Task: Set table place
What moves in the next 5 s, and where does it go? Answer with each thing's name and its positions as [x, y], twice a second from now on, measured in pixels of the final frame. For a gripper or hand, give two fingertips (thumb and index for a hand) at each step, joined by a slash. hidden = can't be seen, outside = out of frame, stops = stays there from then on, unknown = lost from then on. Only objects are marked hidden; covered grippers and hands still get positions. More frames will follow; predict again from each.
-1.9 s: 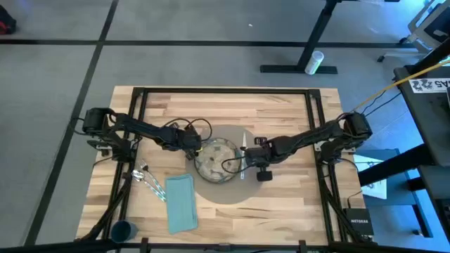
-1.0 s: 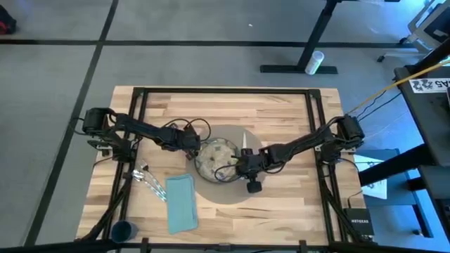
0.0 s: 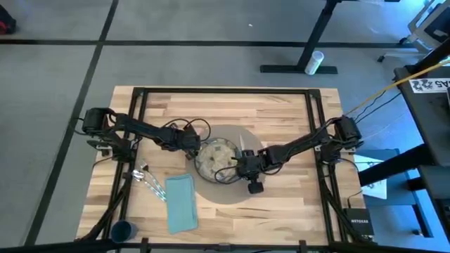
left gripper: [191, 159]/[191, 155] [191, 159]/[191, 155] [191, 159]/[191, 155] [191, 159]/[191, 155] [191, 159]/[191, 155] [187, 162]/[191, 158] [166, 182]/[173, 178] [145, 202]/[156, 198] [126, 221]/[140, 217] [120, 233]/[134, 229] [124, 233]/[133, 230]
right gripper: [235, 159]/[247, 159] [236, 156]/[250, 156] [237, 155]/[251, 156] [238, 156]/[251, 157] [237, 157]/[250, 158] [238, 156]/[250, 156] [242, 152]/[252, 153] [246, 148]/[254, 150] [250, 145]/[255, 147] stops

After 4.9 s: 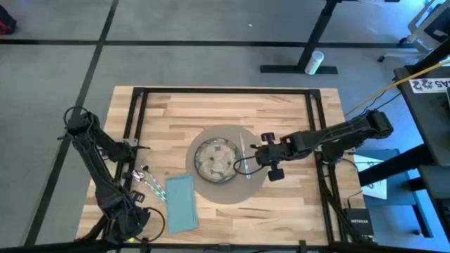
blue cup: hidden [135, 224] [129, 226] [125, 228] hidden [160, 184] [189, 135] [200, 113] stops
left gripper: [122, 235]/[131, 231] [136, 226]/[141, 223] [131, 227]/[136, 224] [127, 230]/[132, 227] [132, 224]/[136, 222] [163, 184]/[165, 181] [190, 131]/[190, 127] [201, 110]/[199, 106] stops

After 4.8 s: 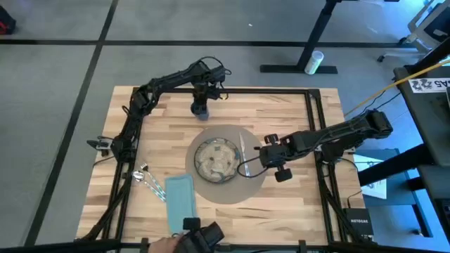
left gripper: [202, 109]/[200, 105] [202, 110]/[200, 106] [202, 111]/[200, 107] [204, 111]/[200, 106] [205, 111]/[199, 106] [202, 107]/[195, 104] [194, 110]/[188, 106] [190, 115]/[186, 110] [191, 118]/[188, 114] [191, 120]/[190, 117] [187, 121]/[186, 119]
right gripper: [254, 148]/[259, 149] [254, 148]/[259, 149] [254, 148]/[259, 149] [253, 148]/[259, 149] [253, 148]/[258, 149] [247, 143]/[252, 147] [240, 132]/[244, 139] [230, 124]/[234, 133] [219, 119]/[223, 128] [209, 113]/[212, 124] [203, 111]/[209, 119]
operator's hand: [174, 249]/[182, 235] [174, 245]/[182, 232] [174, 241]/[182, 228] [171, 243]/[177, 231] [167, 249]/[170, 238] outside outside outside outside outside outside

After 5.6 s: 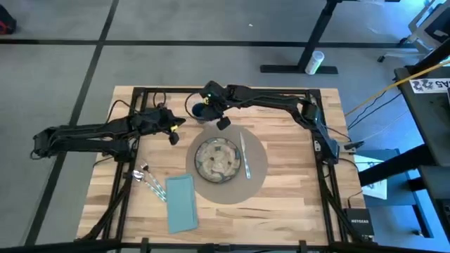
blue cup: [200, 114] [202, 114] [217, 111] [236, 110] [253, 116] [259, 124] [258, 124] [260, 124] stops
right gripper: [202, 110]/[208, 115] [205, 110]/[209, 113] [220, 107]/[223, 110] [238, 107]/[242, 110] [256, 113]/[260, 115] [262, 120]/[265, 123] [261, 120]/[264, 123] [263, 121]/[267, 124] [263, 121]/[267, 124] [263, 122]/[269, 126] [262, 120]/[271, 125]

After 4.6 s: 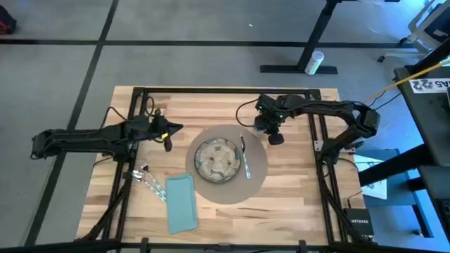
left gripper: [184, 126]/[184, 124] [184, 126]/[184, 125] [183, 134]/[182, 132] [168, 158]/[173, 153] [153, 182]/[164, 174] [147, 191]/[158, 182] [143, 195]/[155, 185] [144, 194]/[155, 185] [146, 193]/[155, 184] [148, 190]/[155, 184] [153, 188]/[156, 185]
right gripper: [263, 122]/[270, 126] [262, 120]/[271, 125] [259, 116]/[269, 122] [255, 127]/[263, 133] [250, 138]/[258, 145] [247, 141]/[255, 149] stops

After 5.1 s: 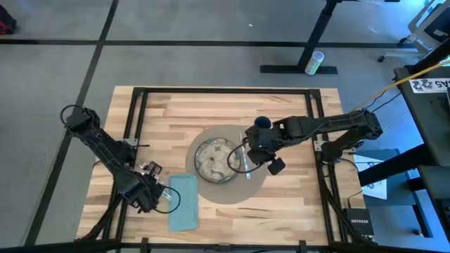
spoon with patterned handle: [154, 185] [167, 175] [195, 163] [221, 160] [237, 164] [243, 160] [250, 158] [252, 156] [252, 158] [251, 160] [250, 162]
left gripper: [154, 188]/[157, 185] [167, 178]/[170, 176] [194, 167]/[198, 166] [219, 163]/[223, 162] [236, 166]/[239, 165] [242, 162]/[246, 162] [249, 160]/[252, 160] [250, 158]/[254, 158] [250, 160]/[254, 160] [249, 162]/[253, 162] [248, 163]/[252, 163]
right gripper: [245, 142]/[252, 150] [250, 135]/[256, 144] [257, 124]/[262, 134] stops
hand with wristwatch: outside outside [391, 7]/[386, 13] [304, 1]/[302, 7] [221, 54]/[223, 63] [120, 52]/[125, 62] [63, 58]/[66, 68] outside outside outside outside

